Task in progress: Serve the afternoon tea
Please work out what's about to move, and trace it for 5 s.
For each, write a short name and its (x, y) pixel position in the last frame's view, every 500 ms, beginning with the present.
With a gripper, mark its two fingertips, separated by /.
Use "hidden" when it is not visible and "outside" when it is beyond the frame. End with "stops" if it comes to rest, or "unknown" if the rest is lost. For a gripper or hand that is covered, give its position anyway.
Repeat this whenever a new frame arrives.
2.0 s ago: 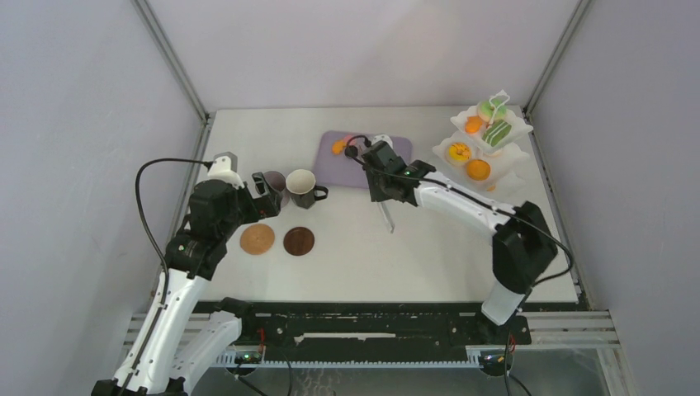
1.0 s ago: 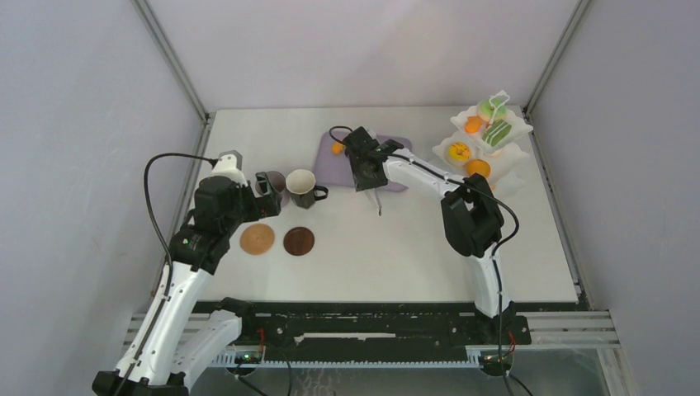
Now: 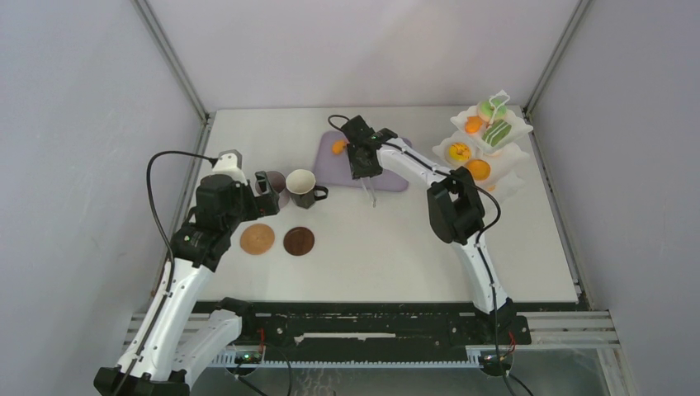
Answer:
metal tongs: (365, 171) (373, 174) (387, 191) (420, 201) (444, 202) (453, 193) (450, 194) (447, 197) (446, 202) (451, 207) (437, 219)
robot's right gripper: (360, 177)/(371, 175) (366, 184)/(376, 182) (382, 194)/(394, 192) (414, 208)/(425, 209) (436, 207)/(448, 209) (444, 197)/(455, 201) (440, 198)/(452, 202) (437, 200)/(450, 204) (437, 207)/(451, 211) (444, 213)/(453, 216) (430, 225)/(436, 225)

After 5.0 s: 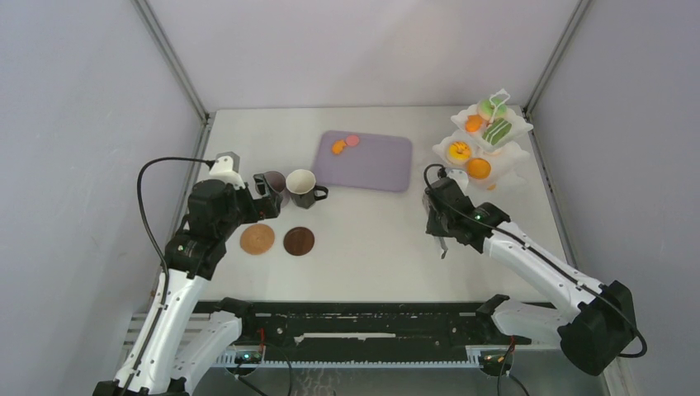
metal tongs: (436, 220) (391, 184) (360, 148) (367, 155) (373, 163) (380, 170) (377, 167) (374, 162) (371, 160) (369, 160) (374, 167)
pink round cookie: (351, 140) (351, 140) (351, 140) (356, 140) (361, 140) (366, 140) (368, 140) hidden hidden hidden hidden
robot's right gripper: (430, 225)/(436, 225) (385, 187)/(390, 187) (357, 154)/(362, 154) (353, 153)/(358, 154) (378, 184)/(382, 184) (375, 179)/(384, 179) (372, 173)/(382, 172) (369, 172)/(380, 171) (367, 167)/(379, 166) (366, 166)/(378, 165) (368, 172)/(378, 171)

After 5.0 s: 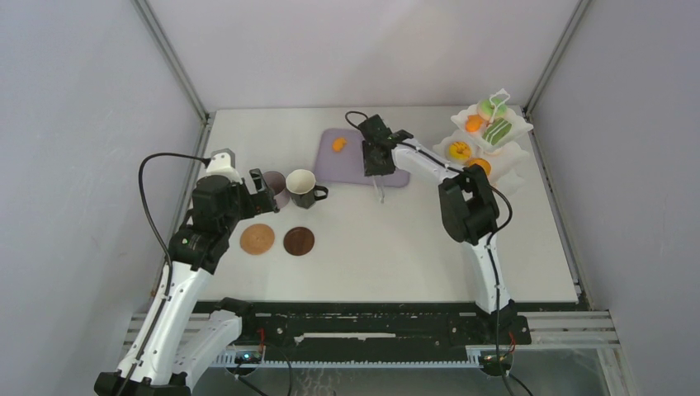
metal tongs: (374, 167) (385, 184) (407, 197) (436, 210) (460, 220) (469, 222) (461, 225) (447, 232) (433, 238) (427, 241) (425, 242)
pink round cookie: hidden (378, 170) (399, 175) (431, 183) (457, 195) (465, 200) stops
robot's left gripper: (239, 197)/(271, 191) (240, 197)/(272, 191) (241, 198)/(272, 192) (244, 198)/(275, 193) (248, 199)/(278, 193) (249, 199)/(279, 193) (249, 199)/(279, 193) (250, 199)/(279, 193) (254, 200)/(284, 194) (249, 215)/(277, 203) (221, 230)/(245, 208)
robot's right gripper: (370, 174)/(380, 173) (380, 192)/(390, 191) (392, 194)/(403, 194) (427, 210)/(438, 211) (457, 225)/(468, 228) (458, 226)/(472, 232) (461, 226)/(475, 232) (449, 235)/(454, 236) (424, 240)/(431, 239) (409, 240)/(438, 240) (314, 228)/(320, 226)

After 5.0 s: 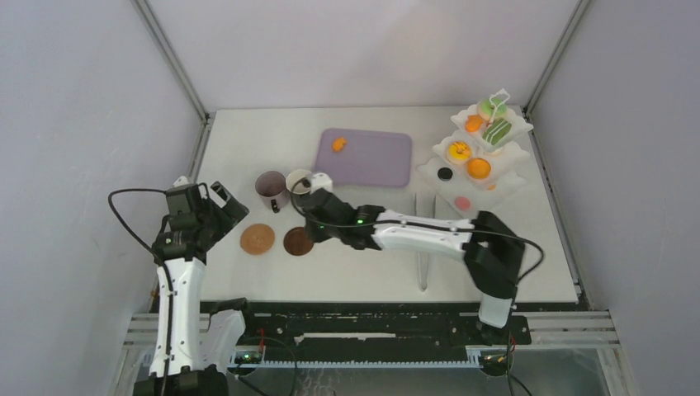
dark brown coaster: (299, 241) (299, 241) (326, 241) (358, 241) (376, 241) stops
light wooden coaster: (257, 238) (257, 238) (257, 238) (257, 238) (258, 238) (284, 241) (309, 244) (322, 247) stops
robot's left gripper: (221, 232)/(245, 209) (224, 233)/(247, 211) (235, 241)/(258, 220) (247, 247)/(268, 226) (249, 240)/(267, 217) (273, 239)/(289, 217) (311, 244)/(331, 228) (306, 245)/(331, 231) (268, 218)/(297, 207) (265, 217)/(286, 208) (272, 209)/(283, 204)
robot's right gripper: (307, 230)/(310, 228) (301, 242)/(301, 241) (337, 239)/(337, 239) (378, 239)/(378, 239) (388, 238)/(391, 238) (398, 228)/(401, 228) (402, 227)/(405, 227) (402, 225)/(409, 225) (379, 226)/(387, 224) (381, 226)/(390, 224) (378, 226)/(393, 224)

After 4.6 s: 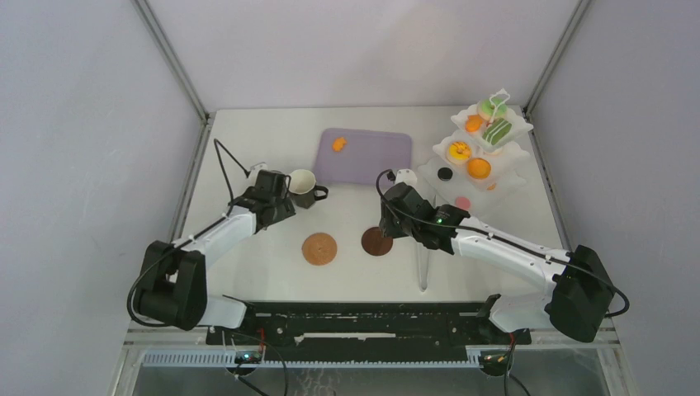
purple mug: (273, 190) (272, 192) (270, 194) (272, 199) (291, 216) (310, 233) (315, 238) stops
black mug with white interior: (304, 188) (304, 188) (304, 188) (304, 188) (304, 188) (304, 188) (304, 188) (303, 187) (313, 181) (346, 187) (372, 204)
robot's left gripper: (267, 218)/(287, 210) (273, 204)/(283, 200) (274, 204)/(278, 202) (275, 223)/(280, 222) (303, 250)/(307, 251) (307, 254)/(311, 254) (299, 253)/(321, 256) (282, 231)/(309, 232) (272, 229)/(300, 228) (267, 210)/(294, 208) (273, 206)/(300, 203)
robot's right gripper: (381, 226)/(390, 224) (376, 226)/(392, 224) (361, 224)/(380, 219) (362, 214)/(381, 210) (365, 214)/(385, 208) (337, 217)/(352, 202) (316, 198)/(329, 182) (310, 201)/(318, 188) (317, 195)/(319, 192) (362, 186)/(365, 184) (389, 234)/(393, 233)

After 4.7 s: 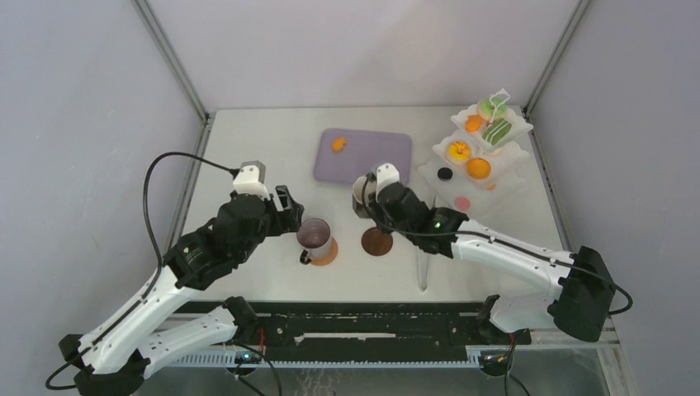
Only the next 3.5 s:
black mug with white interior: (369, 196) (375, 212) (382, 228) stops
robot's left gripper: (273, 208)/(300, 206) (273, 205)/(301, 202) (275, 208)/(302, 205) (272, 208)/(300, 205) (265, 213)/(298, 207) (252, 204)/(285, 193) (215, 166)/(253, 155) (209, 172)/(248, 162)
robot's right gripper: (375, 213)/(378, 212) (392, 243)/(396, 242) (384, 244)/(387, 244) (380, 242)/(383, 242) (371, 242)/(393, 238) (388, 181)/(423, 182) (482, 147)/(520, 158) (516, 161)/(552, 176)

